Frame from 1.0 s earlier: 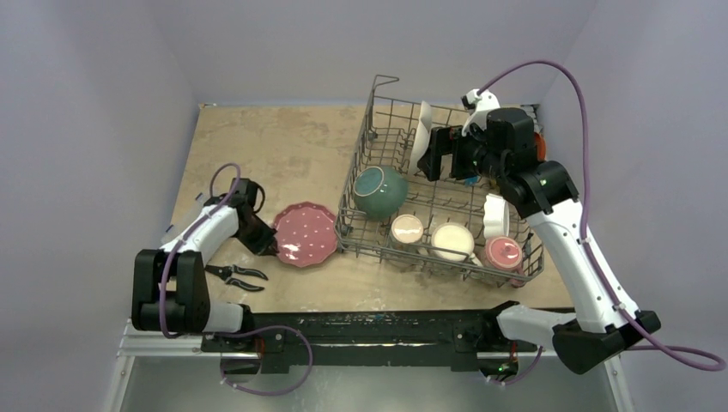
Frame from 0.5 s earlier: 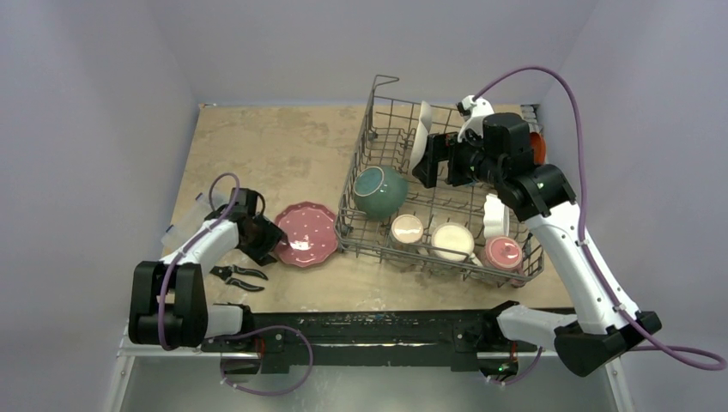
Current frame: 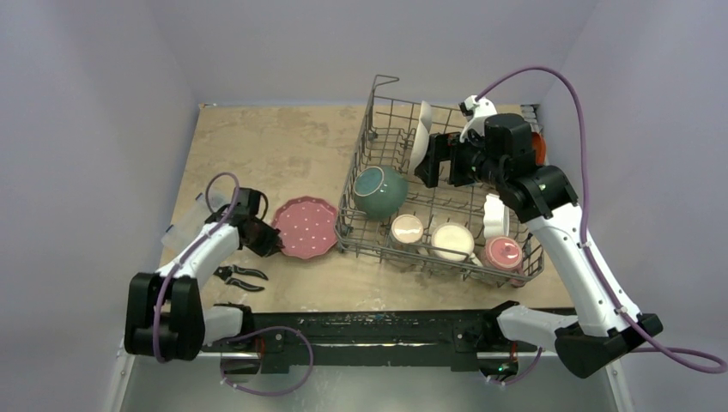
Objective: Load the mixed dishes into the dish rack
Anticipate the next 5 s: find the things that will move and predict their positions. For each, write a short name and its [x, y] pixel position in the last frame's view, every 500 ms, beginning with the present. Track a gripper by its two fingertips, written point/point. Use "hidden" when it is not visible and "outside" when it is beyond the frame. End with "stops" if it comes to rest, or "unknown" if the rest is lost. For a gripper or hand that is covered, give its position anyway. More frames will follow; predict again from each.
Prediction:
pink polka-dot plate: [305, 228] [298, 194] [291, 161] [310, 141] [361, 147] [395, 154] [424, 152] [451, 150] [456, 139] [450, 144] [447, 147]
left gripper: [281, 234]/[282, 247] [273, 210]/[272, 219] [265, 186]/[262, 191] [281, 168]/[277, 170] [328, 166]/[323, 167] [341, 168]/[325, 158] [322, 164]/[278, 128] [313, 166]/[281, 123] [309, 170]/[285, 128] [309, 170]/[288, 128] [310, 169]/[292, 127]
right gripper: [415, 172]/[432, 187] [407, 167]/[426, 180] [399, 161]/[420, 174] [388, 150]/[413, 161] [386, 141]/[407, 151] [408, 149]/[416, 157] [437, 149]/[446, 159] [452, 145]/[462, 152] [450, 134]/[462, 137] [441, 137]/[454, 139] [438, 140]/[451, 143]

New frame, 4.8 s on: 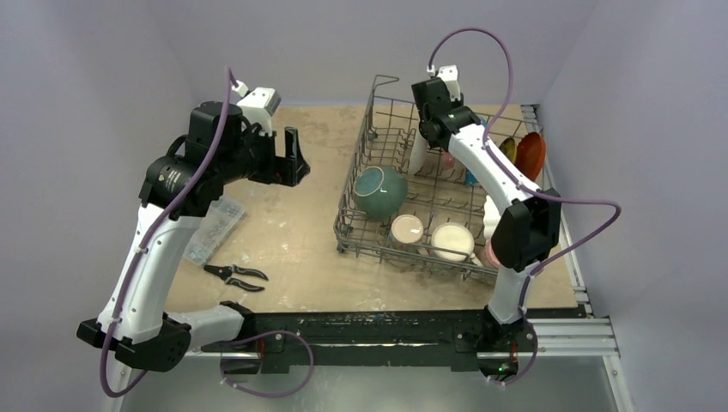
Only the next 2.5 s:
left gripper: [309, 170]/[291, 127] [311, 168]/[293, 127] [308, 163]/[283, 120] [306, 157]/[273, 113] [230, 137]/[186, 124] [181, 127]/[131, 132]
right gripper: [439, 139]/[452, 141] [437, 143]/[450, 146] [433, 115]/[470, 115] [430, 87]/[490, 85] [545, 139]/[581, 101] [606, 165]/[631, 110]

